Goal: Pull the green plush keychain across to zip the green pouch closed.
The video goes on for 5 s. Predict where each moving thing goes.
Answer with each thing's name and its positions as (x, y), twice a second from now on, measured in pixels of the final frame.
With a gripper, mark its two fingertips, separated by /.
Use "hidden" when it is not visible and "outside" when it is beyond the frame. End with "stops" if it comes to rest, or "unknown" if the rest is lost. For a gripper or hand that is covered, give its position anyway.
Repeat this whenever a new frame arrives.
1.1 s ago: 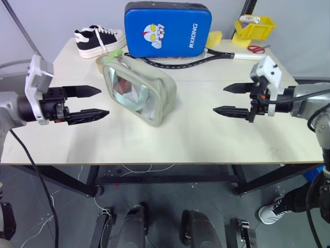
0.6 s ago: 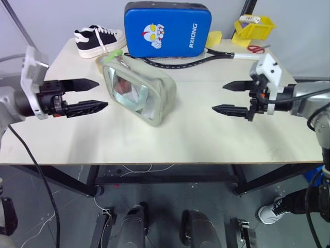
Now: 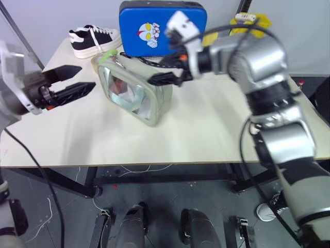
green pouch with clear window: (135, 90) (134, 90) (150, 99) (171, 110) (172, 111) (173, 111) (173, 111) stops
green plush keychain: (108, 56) (107, 56) (116, 71) (129, 89) (131, 89) (131, 89) (132, 88) (142, 87) (153, 86) (164, 85) (166, 85)
left gripper: (82, 68)/(96, 84) (80, 72)/(94, 91) (85, 72)/(98, 91) (93, 73)/(104, 92) (99, 72)/(110, 88) (107, 73)/(118, 86) (115, 75)/(126, 84) (123, 76)/(135, 84) (131, 73)/(144, 83) (140, 70)/(153, 81) (133, 97)/(136, 103)
right gripper: (158, 63)/(147, 81) (138, 71)/(125, 89) (156, 86)/(151, 95) (183, 98)/(179, 107) (191, 99)/(187, 108) (201, 100)/(196, 108) (210, 101)/(205, 109) (210, 100)/(205, 108) (209, 99)/(204, 107) stops

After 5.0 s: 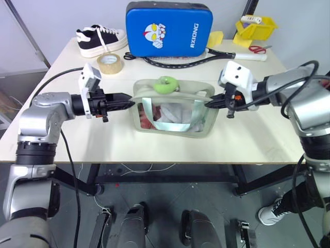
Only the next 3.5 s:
green pouch with clear window: (174, 108) (176, 110) (179, 110) (182, 110) stops
green plush keychain: (166, 85) (169, 88) (198, 94) (234, 99) (247, 115) (241, 123) (235, 131) (230, 134)
left gripper: (133, 97)/(136, 103) (136, 98)/(138, 100) (138, 100)/(140, 102) (139, 101)/(142, 103) (137, 102)/(139, 105) (124, 97)/(129, 107) (111, 92)/(118, 108) (103, 88)/(111, 109)
right gripper: (209, 98)/(204, 105) (201, 66)/(192, 95) (209, 75)/(203, 95) (235, 90)/(231, 101) (243, 106)/(240, 114) (235, 98)/(231, 112) (227, 91)/(221, 109) (221, 91)/(214, 113)

